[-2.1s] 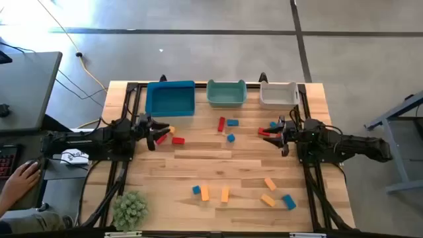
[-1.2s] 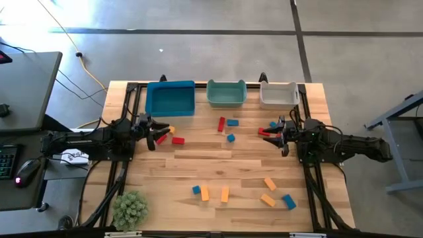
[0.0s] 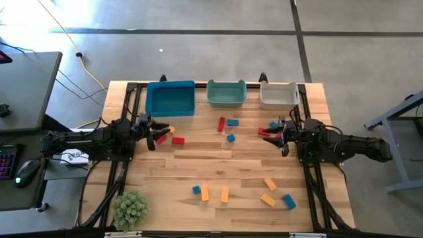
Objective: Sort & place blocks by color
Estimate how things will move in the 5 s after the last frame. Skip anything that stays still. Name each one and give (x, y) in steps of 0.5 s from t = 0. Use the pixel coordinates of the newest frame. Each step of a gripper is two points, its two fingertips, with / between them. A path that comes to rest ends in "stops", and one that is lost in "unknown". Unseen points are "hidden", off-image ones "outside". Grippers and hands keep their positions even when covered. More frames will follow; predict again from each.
robot's right gripper: (263, 138)/(262, 131) (263, 138)/(262, 131) (263, 138)/(262, 131) (263, 138)/(262, 131) (263, 137)/(262, 131) (270, 122)/(270, 116) (266, 108)/(269, 103) (259, 122)/(263, 117) (256, 125)/(260, 120) (263, 132)/(265, 126) (263, 131)/(266, 122)

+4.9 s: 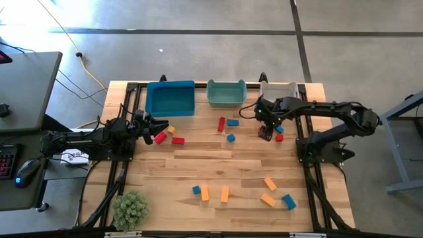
red rectangular block: (264, 132) (264, 132) (264, 132) hidden hidden hidden (279, 87) (278, 90) (277, 93) (275, 97) (275, 98)
robot's right gripper: (263, 131)/(267, 123) (263, 135)/(265, 126) (264, 137)/(265, 129) (264, 135)/(265, 132) (258, 124)/(260, 121) (262, 96)/(265, 92) (274, 85)/(278, 83) (274, 95)/(277, 93) (275, 98)/(281, 94) (275, 94)/(282, 90) (270, 89)/(277, 86)

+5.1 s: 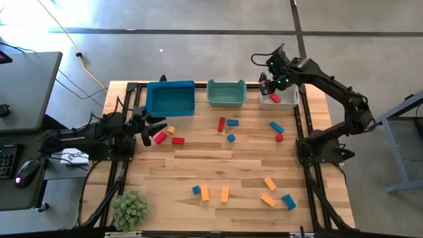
robot's left gripper: (167, 119)/(168, 125) (172, 120)/(173, 127) (183, 144)/(185, 150) (186, 165)/(188, 173) (190, 176)/(192, 184) (194, 182)/(196, 190) (195, 182)/(197, 190) (197, 185)/(199, 193) stops
robot's right gripper: (268, 88)/(276, 86) (263, 92)/(271, 89) (263, 94)/(271, 90) stops

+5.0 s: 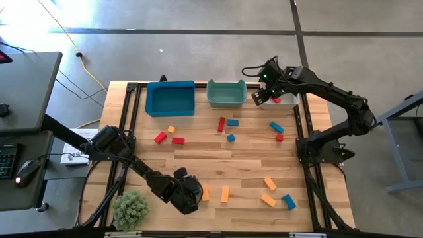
robot's left gripper: (196, 186)/(198, 193) (196, 188)/(198, 192) (193, 176)/(194, 180) (193, 137)/(195, 141) (182, 90)/(185, 94) (174, 74)/(177, 76) (178, 84)/(182, 86) (180, 89)/(184, 91) (180, 89)/(185, 92) (181, 88)/(187, 91) (189, 91)/(194, 96)
robot's right gripper: (260, 95)/(268, 92) (260, 95)/(268, 92) (260, 96)/(268, 92) (260, 95)/(267, 91) (256, 91)/(263, 86) (252, 74)/(259, 70) (248, 70)/(255, 66) (247, 91)/(254, 88) (254, 117)/(261, 113) (263, 133)/(269, 128) (267, 151)/(272, 144)

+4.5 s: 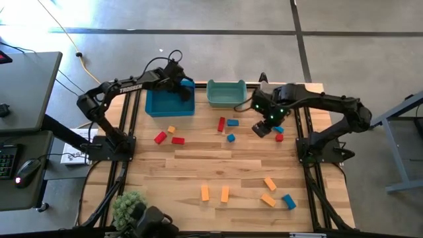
robot's left gripper: (181, 88)/(187, 91) (189, 91)/(194, 96) (195, 104)/(199, 108) (199, 117)/(203, 122) (201, 127)/(204, 133) (201, 129)/(204, 135) (200, 130)/(203, 136) (199, 130)/(202, 136) (199, 130)/(202, 136) (199, 128)/(202, 135) (198, 122)/(202, 128)
robot's right gripper: (263, 133)/(269, 128) (267, 151)/(272, 144) (271, 165)/(276, 158) (272, 169)/(278, 162) (269, 177)/(275, 170) (274, 173)/(279, 165) (274, 180)/(279, 174) (269, 185)/(275, 179) (267, 187)/(273, 182) (269, 186)/(272, 183) (265, 183)/(268, 181)

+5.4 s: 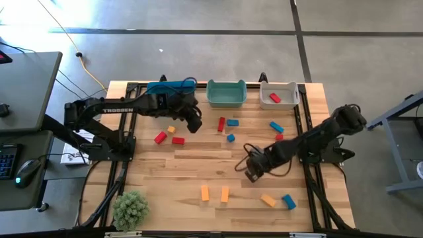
orange rectangular block: hidden (232, 114) (238, 81) (231, 66) hidden hidden hidden hidden (229, 99) stops
robot's left gripper: (197, 112)/(201, 117) (197, 88)/(202, 93) (192, 64)/(197, 68) (188, 51)/(194, 56) (186, 59)/(191, 64) (186, 66)/(191, 71) (186, 69)/(191, 73) (184, 74)/(189, 78) (174, 103)/(179, 105) (165, 119)/(171, 122) (160, 129)/(166, 133)
robot's right gripper: (254, 172)/(257, 169) (235, 131)/(237, 129) (234, 75)/(237, 73) (227, 69)/(230, 67) (226, 85)/(229, 83) (230, 97)/(233, 95) (228, 98)/(234, 95) (228, 91)/(234, 88) stops

